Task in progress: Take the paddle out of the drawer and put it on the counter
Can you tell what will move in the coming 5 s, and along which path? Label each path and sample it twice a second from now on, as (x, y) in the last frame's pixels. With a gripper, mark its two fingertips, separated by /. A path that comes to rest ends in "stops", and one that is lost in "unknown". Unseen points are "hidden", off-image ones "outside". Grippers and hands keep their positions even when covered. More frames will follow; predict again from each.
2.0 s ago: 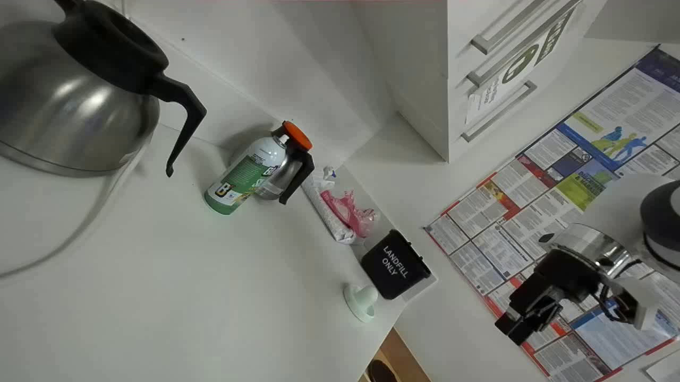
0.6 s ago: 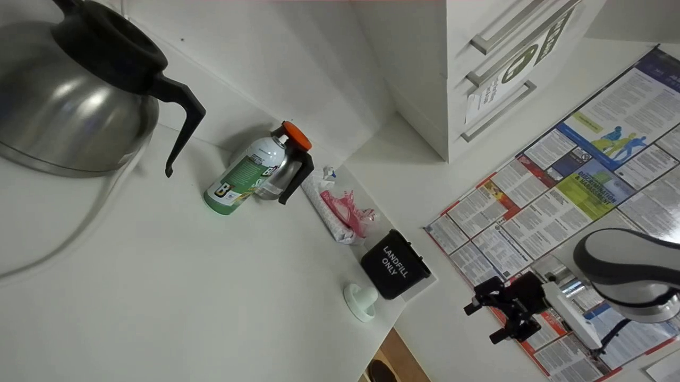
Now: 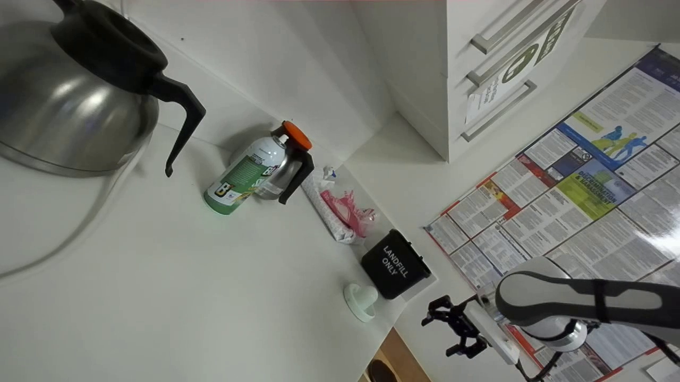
gripper: (446, 351)/(424, 324) (441, 356)/(418, 329) (426, 361)/(407, 331) outside/(392, 352) outside/(387, 374) outside/(377, 377) outside/(372, 374) outside/(365, 374) outside/(362, 374) outside/(367, 380) outside

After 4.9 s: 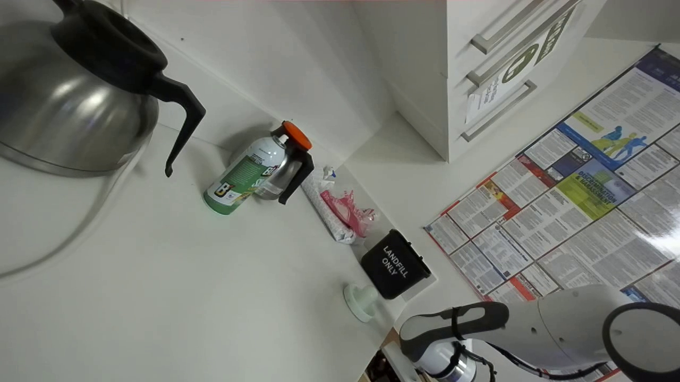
black paddle with wooden handle: (384, 377) (392, 374) (408, 361) (424, 347) (441, 333) (434, 303) (418, 273) (389, 261) (363, 266) (342, 275) (331, 285)
gripper: outside outside/(386, 378) (422, 375)/(413, 365) (439, 362)/(430, 352) (449, 348)/(440, 337) (442, 325)/(433, 315) (430, 296)/(421, 287) (405, 283)/(396, 276) (377, 284)/(369, 279) (361, 300)/(353, 296) (363, 309)/(346, 302)

